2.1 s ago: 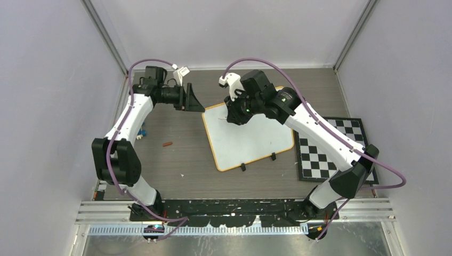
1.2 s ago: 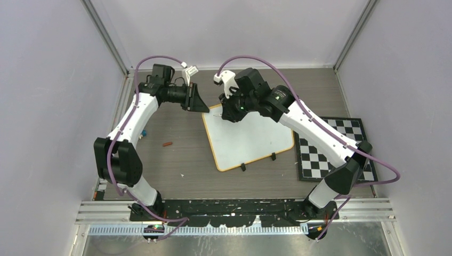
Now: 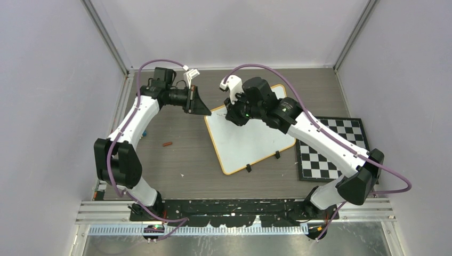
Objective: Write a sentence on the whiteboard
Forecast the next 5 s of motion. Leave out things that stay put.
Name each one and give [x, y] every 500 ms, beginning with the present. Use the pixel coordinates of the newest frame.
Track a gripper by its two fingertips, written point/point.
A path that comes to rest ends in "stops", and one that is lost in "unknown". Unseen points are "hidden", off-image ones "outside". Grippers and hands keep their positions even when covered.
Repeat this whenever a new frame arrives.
red marker: [227, 117] [225, 117] [224, 116] [222, 118] [223, 122] [227, 124] [227, 127] [222, 130] [225, 128] [230, 123] [236, 118]
robot's right gripper: [227, 118]/[228, 116] [225, 119]/[226, 117] [224, 117]/[225, 115] [221, 119]/[223, 118] [222, 124]/[223, 122] [229, 122]/[230, 120] [229, 130]/[230, 128] [223, 134]/[224, 132] [226, 131]/[228, 129] [231, 125]/[233, 124] [236, 119]/[237, 117]

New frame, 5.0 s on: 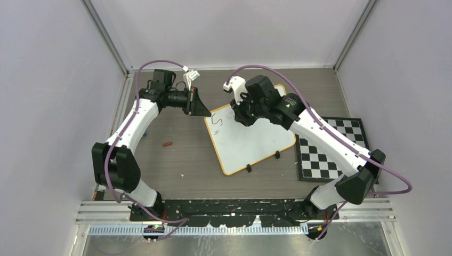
robot's right gripper: [236, 119]/[238, 117] [234, 120]/[235, 119] [235, 127]/[236, 125] [236, 117]/[237, 115] [236, 123]/[238, 122] [239, 116]/[240, 114] [239, 123]/[240, 121] [240, 120]/[241, 118] [242, 117]/[244, 115] [242, 117]/[244, 116] [243, 126]/[245, 124]

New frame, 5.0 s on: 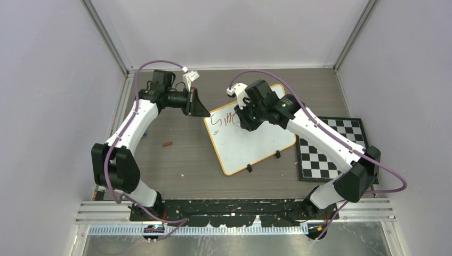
red marker: [242, 123] [242, 114] [242, 112] [243, 113] [245, 116] [247, 119] [249, 116] [249, 115] [251, 111] [251, 115] [251, 118]
robot's right gripper: [243, 126]/[244, 124] [242, 114]/[243, 112] [243, 114]/[245, 112] [245, 112]/[247, 110] [246, 109]/[248, 108] [247, 123]/[249, 121] [249, 118]/[250, 116] [250, 117]/[251, 116] [252, 113]/[254, 111] [249, 115]/[251, 114] [252, 122]/[254, 120]

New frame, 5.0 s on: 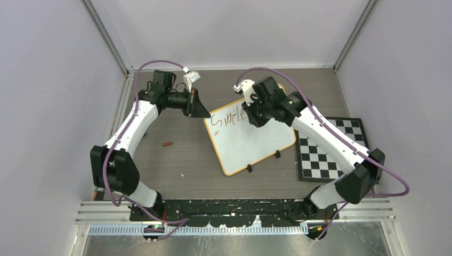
red marker: [251, 119] [257, 115] [263, 111] [265, 107] [262, 106] [260, 107] stops
robot's left gripper: [210, 115]/[211, 116] [210, 116]/[210, 116] [209, 107]/[209, 107] [207, 107]/[210, 109] [208, 107]/[211, 109] [210, 109]/[211, 110] stops
robot's right gripper: [252, 121]/[253, 120] [257, 119]/[258, 118] [263, 113]/[265, 112] [264, 108]/[265, 107] [261, 108]/[262, 107] [259, 109]/[260, 108] [258, 110]/[260, 108] [257, 110]/[258, 109] [257, 114]/[259, 112] [257, 109]/[259, 108] [258, 110]/[260, 109]

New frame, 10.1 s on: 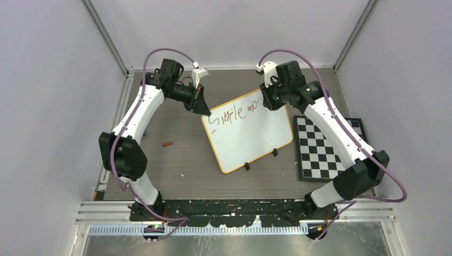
red marker: [266, 103] [266, 106] [266, 104] [266, 103] [269, 103] [270, 101] [269, 101] [268, 102] [271, 103] [274, 100] [276, 95]
robot's right gripper: [265, 105]/[266, 104] [266, 110]/[268, 108] [266, 100]/[268, 98] [266, 103]/[268, 102] [268, 111]/[270, 110] [271, 101]/[273, 100] [268, 104]/[270, 103] [267, 105]/[269, 103] [271, 106]/[273, 105] [273, 106]/[275, 105] [274, 98]/[276, 97]

